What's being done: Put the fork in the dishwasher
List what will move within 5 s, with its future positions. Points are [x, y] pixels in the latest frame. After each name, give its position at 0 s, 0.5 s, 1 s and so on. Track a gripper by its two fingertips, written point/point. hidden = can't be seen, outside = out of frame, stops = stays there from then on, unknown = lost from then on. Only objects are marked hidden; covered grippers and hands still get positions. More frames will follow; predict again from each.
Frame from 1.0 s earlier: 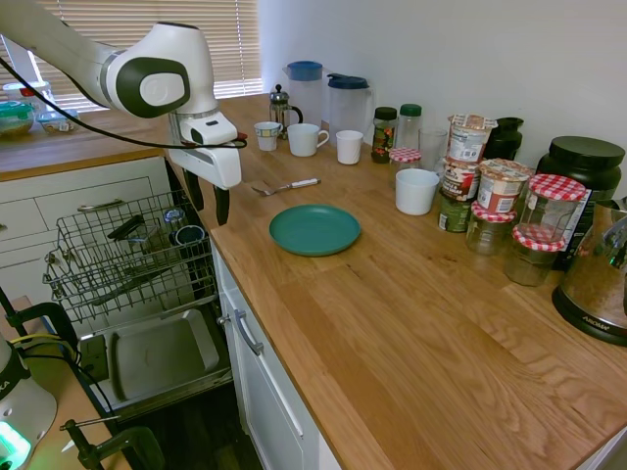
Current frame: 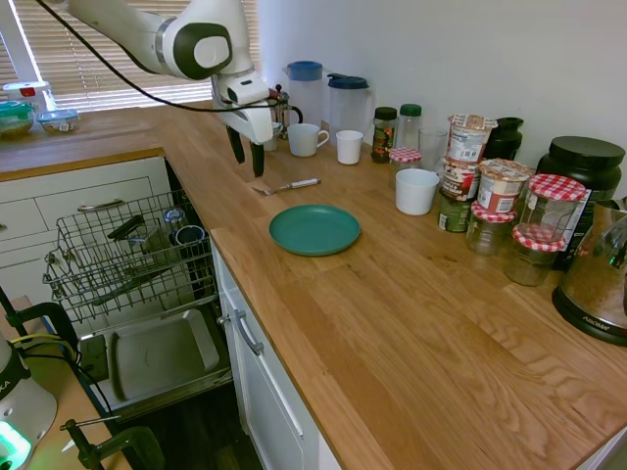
fork with white handle: [287, 187] [287, 187] [287, 187] [287, 187] [287, 187] [287, 187] [287, 187] [287, 186] [286, 184] [262, 172] [238, 160]
robot gripper: [259, 177]/[241, 164] [283, 173]/[269, 159] [291, 182]/[281, 169] [290, 188]/[282, 175] [288, 193]/[280, 181] [287, 193]/[281, 183] [286, 191]/[282, 186] [286, 190]/[284, 186] [285, 187]/[283, 183] [261, 176]/[259, 172] [237, 164]/[235, 160]

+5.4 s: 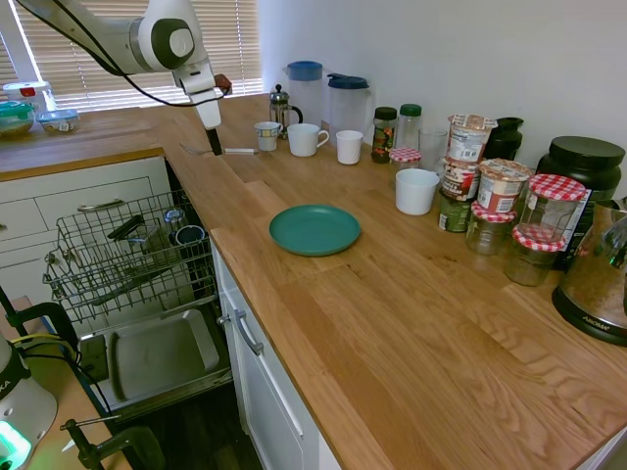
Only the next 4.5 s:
fork with white handle: [219, 151] [169, 162] [136, 197] [123, 228] [129, 250] [140, 266] [143, 273] [140, 277] [132, 284] [127, 288]
robot gripper: [218, 155]/[217, 151] [168, 166]/[166, 162] [137, 201]/[135, 197] [124, 232]/[122, 228] [128, 253]/[126, 249] [138, 269]/[136, 265] [143, 276]/[140, 268] [143, 272]/[138, 261] [138, 261]/[132, 249] [135, 254]/[128, 241]

